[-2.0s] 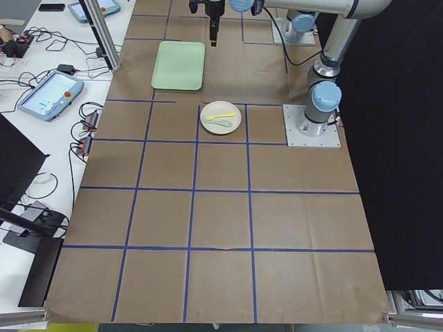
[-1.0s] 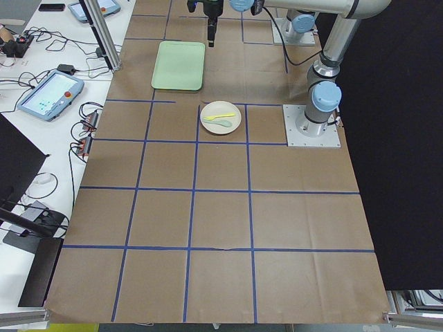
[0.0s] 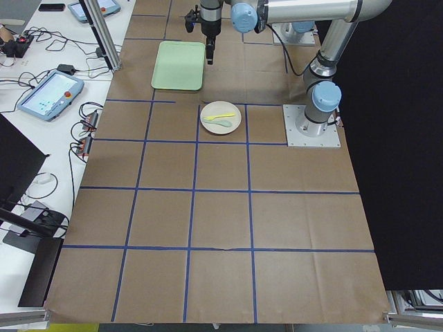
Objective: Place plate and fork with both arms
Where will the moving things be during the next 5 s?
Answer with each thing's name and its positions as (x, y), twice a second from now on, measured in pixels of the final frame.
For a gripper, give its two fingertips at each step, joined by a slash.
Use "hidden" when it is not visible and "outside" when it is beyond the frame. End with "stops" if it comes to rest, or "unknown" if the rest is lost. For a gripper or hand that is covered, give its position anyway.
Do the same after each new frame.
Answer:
cream round plate: (221, 118) (221, 118) (221, 118) (221, 118) (221, 118) (221, 118) (221, 118) (221, 118) (219, 117) (213, 114) (207, 107)
yellow plastic fork: (219, 116) (219, 116) (219, 116) (219, 116) (219, 116) (219, 116) (219, 116) (219, 116) (218, 116) (212, 113) (206, 106)
pale green spoon: (219, 123) (219, 123) (219, 123) (219, 123) (219, 123) (219, 123) (219, 123) (219, 123) (218, 123) (213, 120) (206, 112)
robot's left gripper: (210, 68)/(212, 54) (215, 109)/(213, 94) (220, 130)/(217, 115) (215, 136)/(214, 120) (213, 138)/(214, 123) (217, 145)/(217, 129) (217, 143)/(217, 128) (217, 140)/(216, 131) (215, 136)/(215, 132) (213, 132)/(213, 131) (206, 125)/(206, 125)

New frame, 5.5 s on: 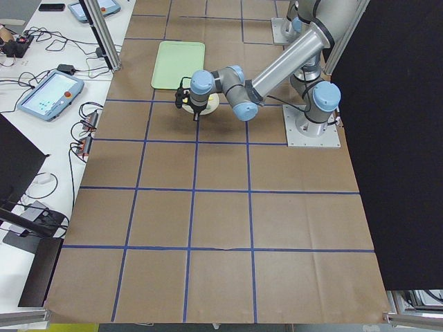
cream round plate: (200, 100) (187, 87) (181, 72) hidden hidden hidden hidden hidden hidden hidden hidden
yellow plastic fork: (199, 99) (187, 86) hidden hidden hidden hidden hidden hidden hidden hidden hidden
pale green spoon: (199, 105) (186, 92) hidden hidden hidden hidden hidden hidden hidden hidden hidden
robot's left gripper: (197, 116)/(197, 115) (181, 98)/(181, 98) (174, 81)/(174, 81) (172, 74)/(172, 74) (173, 75)/(173, 75) (173, 76)/(174, 75) (175, 75)/(175, 75) (175, 75)/(175, 74) (172, 75)/(173, 74) (170, 76)/(172, 73) (171, 73)/(176, 61)

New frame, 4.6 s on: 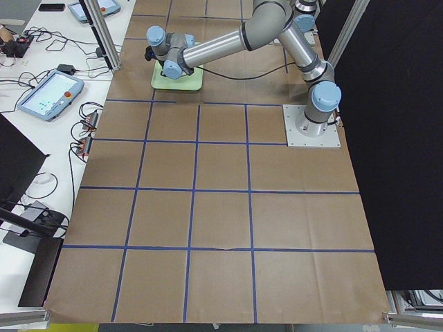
robot's left gripper: (170, 76)/(173, 71) (173, 70)/(177, 55) (188, 49)/(192, 37) (212, 38)/(215, 25) (232, 53)/(233, 39) (232, 56)/(232, 42) (229, 56)/(229, 42) (224, 56)/(224, 42) (220, 56)/(221, 42) (220, 59)/(221, 45) (219, 60)/(219, 46)
robot's right gripper: outside outside outside outside outside (196, 4)/outside (183, 27)/(184, 17) (181, 45)/(182, 34) (179, 56)/(180, 45) (179, 60)/(179, 52) (182, 62)/(183, 56)

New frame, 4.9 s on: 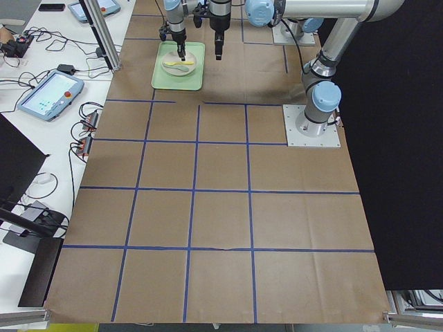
yellow plastic fork: (179, 63) (179, 63) (179, 63) (179, 63) (179, 63) (179, 63) (179, 60) (179, 51) (179, 43) stops
robot's right gripper: (182, 62)/(183, 56) (182, 62)/(183, 56) (182, 63)/(182, 57) (182, 65)/(183, 59) (181, 66)/(181, 61) (180, 65)/(181, 62) (180, 64)/(180, 62) (180, 57)/(180, 55) (181, 44)/(181, 42) (182, 40)/(183, 38) (182, 47)/(182, 45)

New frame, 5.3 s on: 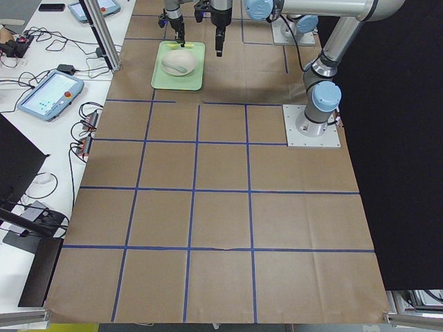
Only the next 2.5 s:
robot's right gripper: (182, 48)/(183, 46) (181, 47)/(182, 42) (185, 29)/(187, 20) (201, 6)/outside outside outside

